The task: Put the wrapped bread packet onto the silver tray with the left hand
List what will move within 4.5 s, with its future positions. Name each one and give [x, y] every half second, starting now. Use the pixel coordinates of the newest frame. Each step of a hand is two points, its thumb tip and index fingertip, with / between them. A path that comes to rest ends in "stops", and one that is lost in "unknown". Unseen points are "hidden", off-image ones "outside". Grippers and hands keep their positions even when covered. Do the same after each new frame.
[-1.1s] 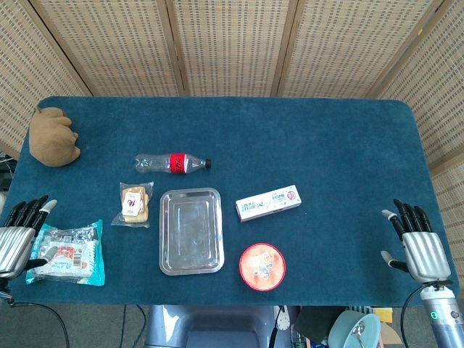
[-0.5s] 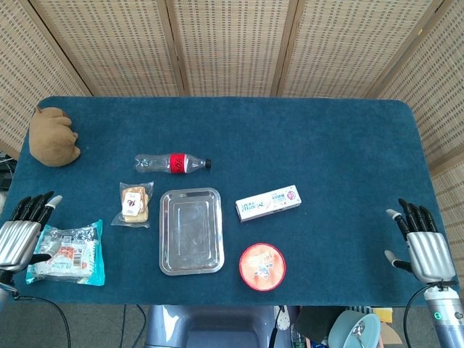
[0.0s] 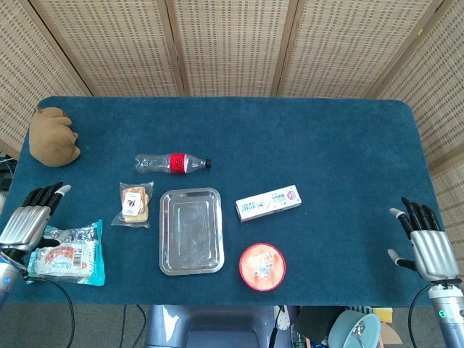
wrapped bread packet: [134, 204] [134, 204] [134, 204] [134, 204] [137, 203] [145, 201] [169, 204] [184, 215] [185, 220] [185, 220]
left robot hand: [67, 233]/[70, 186] [94, 224]/[98, 180] [114, 225]/[118, 181] [124, 224]/[128, 181] [128, 220]/[134, 184] [135, 216]/[141, 182] [157, 218]/[167, 184] [170, 230]/[186, 188] [143, 231]/[158, 182] [97, 223]/[106, 171]
right robot hand: [389, 251]/[390, 210] [393, 252]/[395, 211] [396, 253]/[399, 212] [397, 257]/[399, 216] [398, 261]/[400, 220] [397, 262]/[399, 221] [401, 265]/[403, 224] [407, 269]/[410, 227] [406, 266]/[410, 225] [401, 260]/[406, 219]

